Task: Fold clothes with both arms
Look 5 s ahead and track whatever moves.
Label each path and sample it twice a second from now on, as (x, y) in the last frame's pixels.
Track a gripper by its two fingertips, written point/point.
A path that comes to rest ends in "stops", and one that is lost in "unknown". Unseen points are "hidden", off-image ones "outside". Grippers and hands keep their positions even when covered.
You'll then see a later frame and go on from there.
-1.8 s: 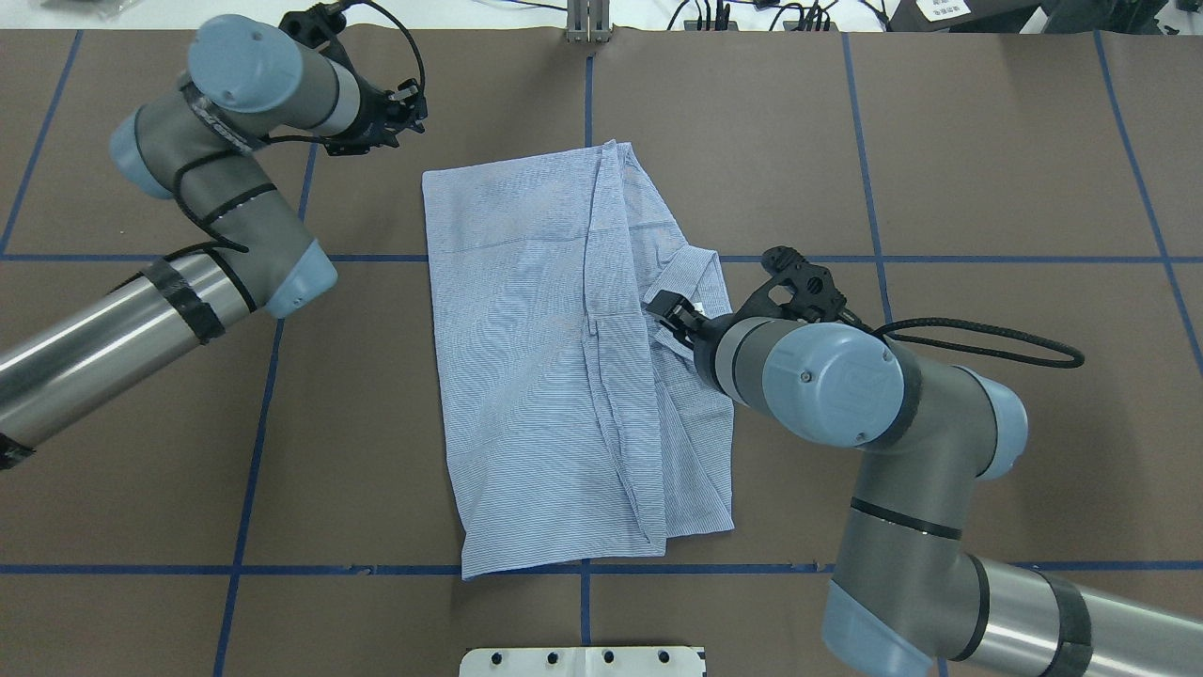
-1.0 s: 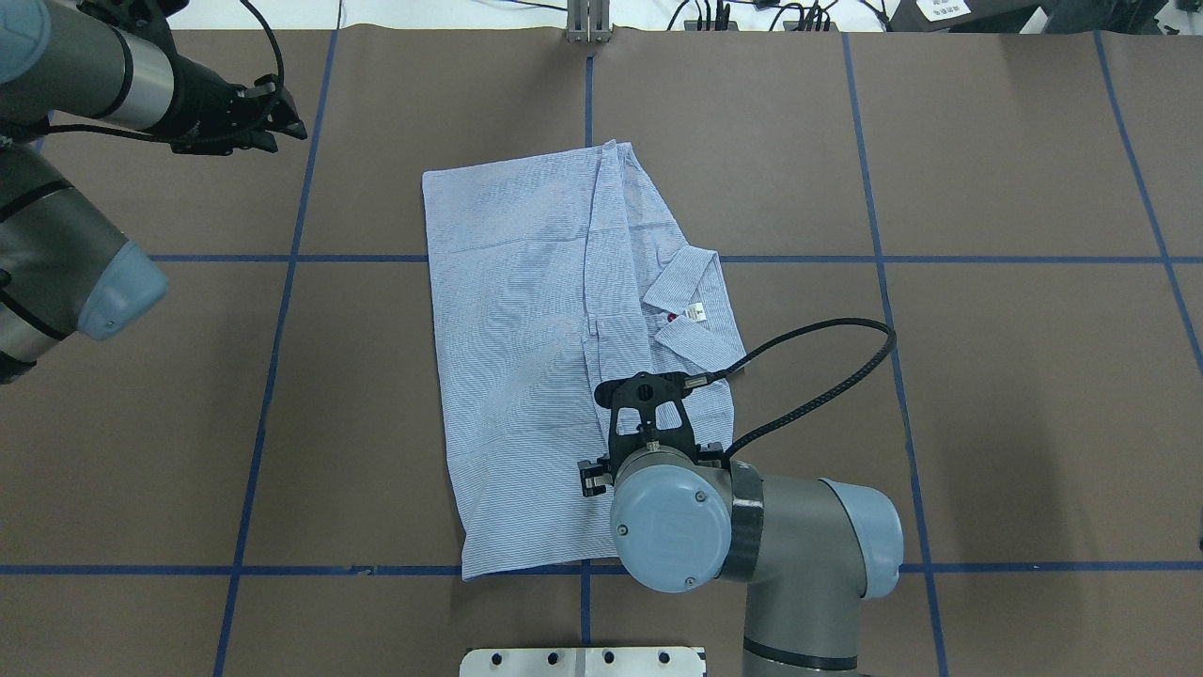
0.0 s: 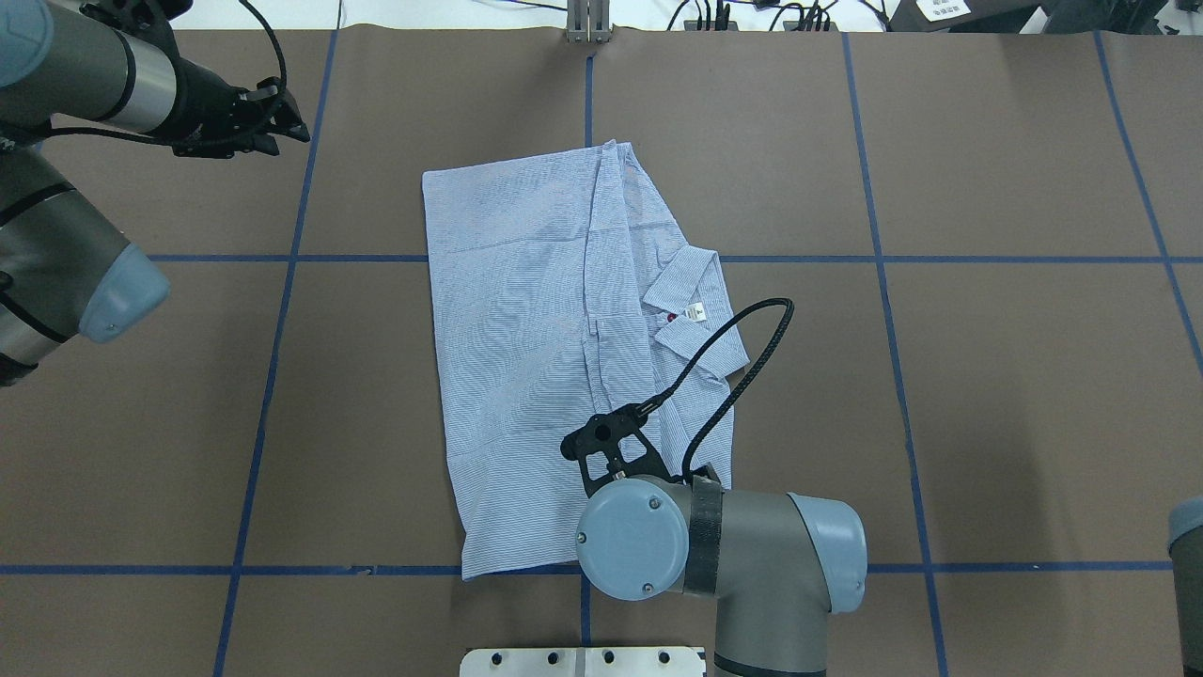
robot's right gripper: (622, 518)/(687, 484) (644, 506)/(709, 473) (705, 479)/(771, 449) (747, 469)/(815, 441) (724, 442)/(795, 418) (653, 378)/(722, 358) (674, 316)/(739, 296) (727, 284)/(791, 262) (695, 271)/(765, 262) (666, 334)/(731, 371) (688, 398)/(733, 455)

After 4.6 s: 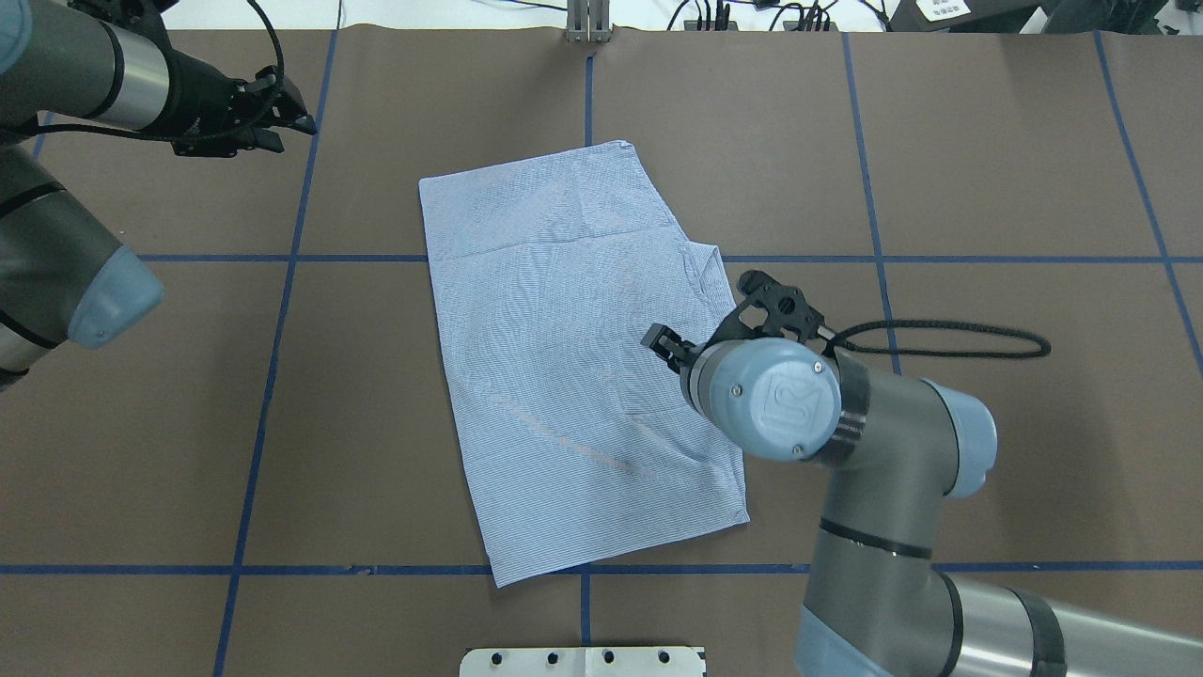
robot's right gripper: (667, 347)/(728, 388) (691, 407)/(734, 464) (701, 451)/(742, 505) (705, 473)/(746, 524) (713, 482)/(740, 516) (732, 499)/(733, 500) (727, 500)/(728, 501) (723, 524)/(724, 525) (738, 497)/(739, 498) (730, 476)/(752, 506) (720, 480)/(764, 538)

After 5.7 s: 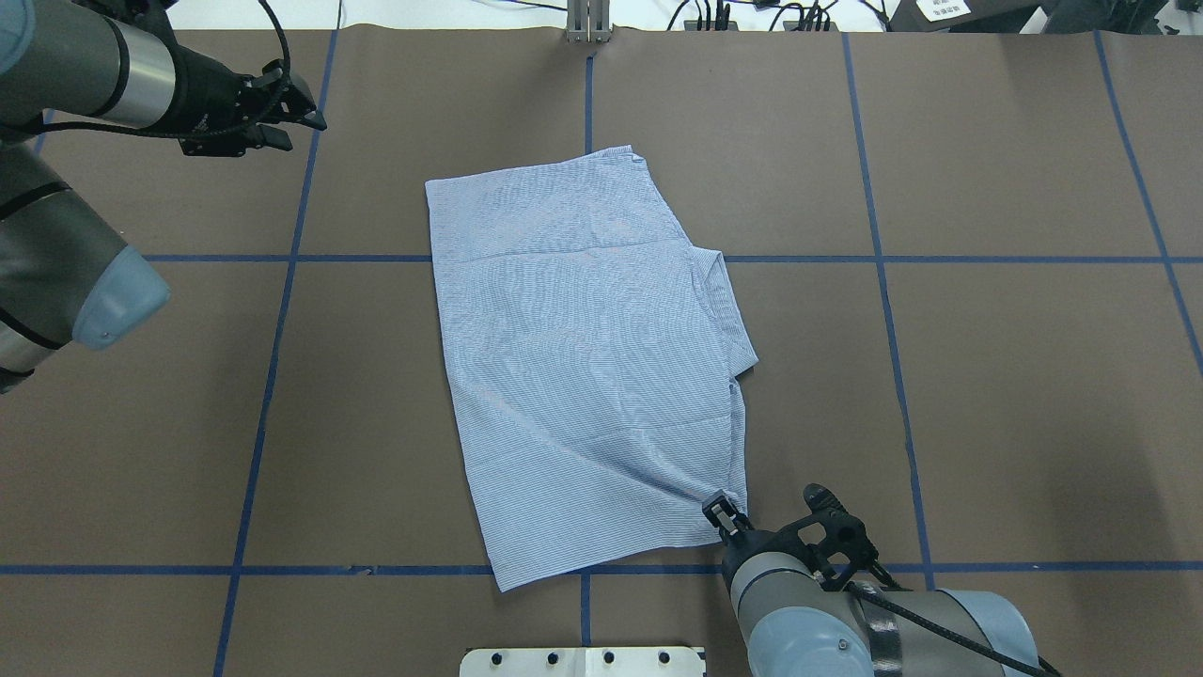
light blue striped shirt: (585, 369) (585, 369) (585, 369) (585, 369) (585, 369) (592, 382) (604, 405) (609, 419) stops
robot's left gripper: (291, 142)/(323, 123) (291, 142)/(323, 123) (292, 141)/(324, 122) (292, 142)/(323, 123) (291, 141)/(323, 122) (323, 179)/(355, 157) (411, 377)/(443, 350) (449, 544)/(481, 517) (455, 585)/(488, 560) (465, 611)/(499, 587) (473, 625)/(506, 602)
robot's right gripper: (722, 505)/(755, 546) (721, 505)/(752, 544) (721, 503)/(752, 542) (724, 505)/(748, 535) (734, 519)/(735, 520) (739, 524)/(740, 526) (743, 581)/(744, 582) (737, 599)/(738, 600) (726, 574)/(727, 576) stops

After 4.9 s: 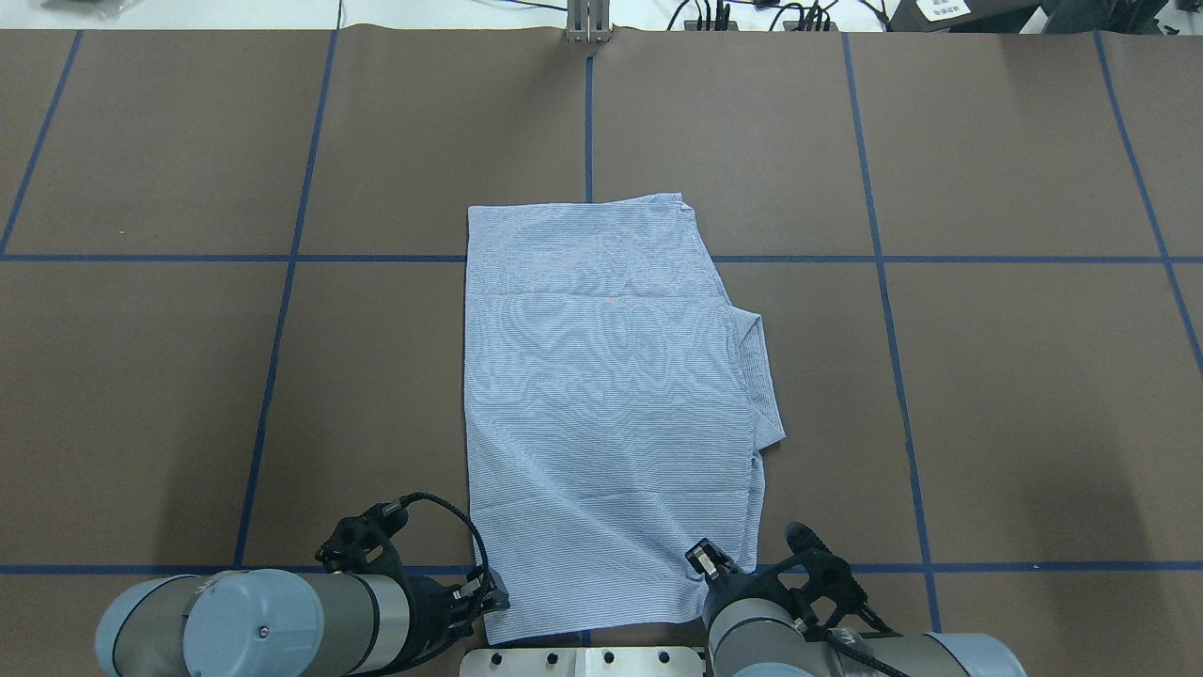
light blue striped shirt: (609, 419) (609, 419) (609, 419) (609, 410) (610, 391) (611, 372) (612, 383) (614, 393) (615, 398) (616, 385) (608, 356)
robot's left gripper: (471, 623)/(505, 599) (477, 628)/(509, 606) (484, 623)/(506, 607) (503, 603)/(503, 603) (490, 553)/(490, 553) (466, 495)/(467, 494) (458, 527)/(459, 527) (451, 532)/(451, 532) (457, 427)/(458, 427) (477, 360)/(477, 360) (477, 292)/(477, 292)
robot's right gripper: (725, 565)/(726, 567) (725, 565)/(726, 566) (725, 565)/(726, 566) (724, 560)/(725, 561) (734, 535)/(735, 536) (766, 483)/(767, 485) (777, 541)/(778, 543) (799, 520)/(800, 522) (757, 396)/(758, 398) (743, 339)/(744, 341) (728, 304)/(729, 306)

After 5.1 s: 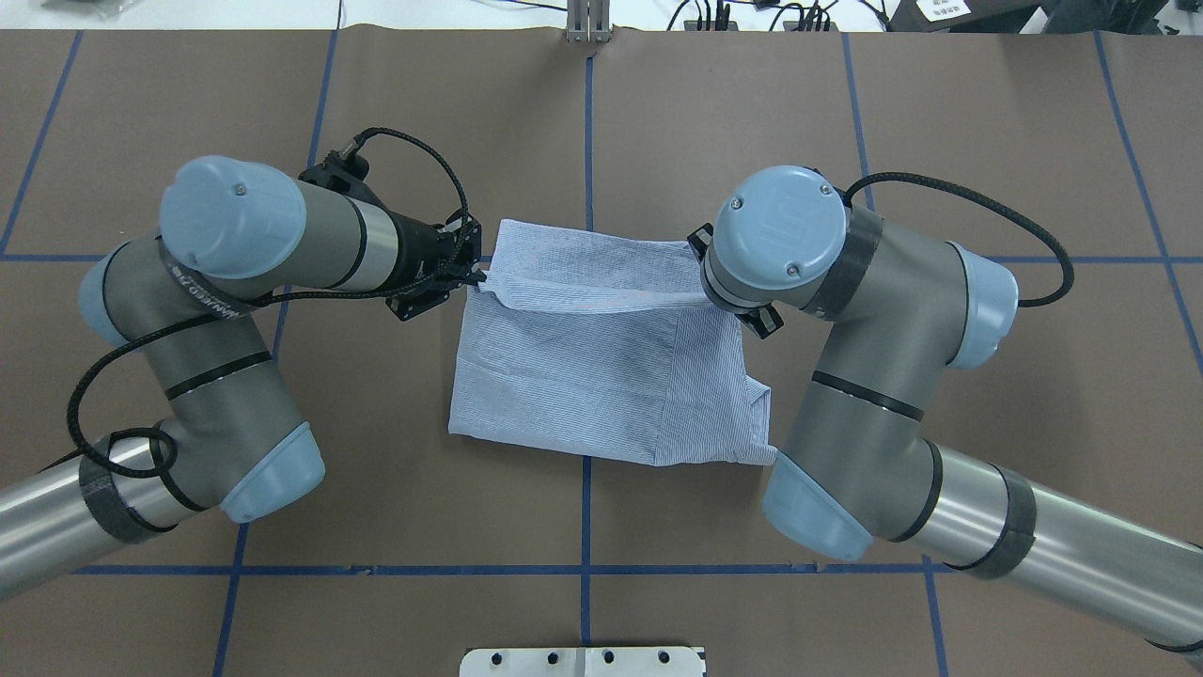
robot's left gripper: (479, 279)/(479, 279) (495, 247)/(496, 246) (504, 228)/(504, 227) (484, 199)/(499, 181) (446, 160)/(470, 132) (415, 166)/(417, 164) (281, 184)/(289, 182) (67, 187)/(101, 191) outside outside outside
robot's right gripper: (724, 294)/(726, 296) (720, 270)/(721, 271) (718, 257)/(724, 264) (709, 224)/(735, 258) (715, 195)/(761, 246) (768, 189)/(826, 230) (878, 185)/(948, 209) (1019, 179)/(1095, 188) (1174, 209)/outside outside outside

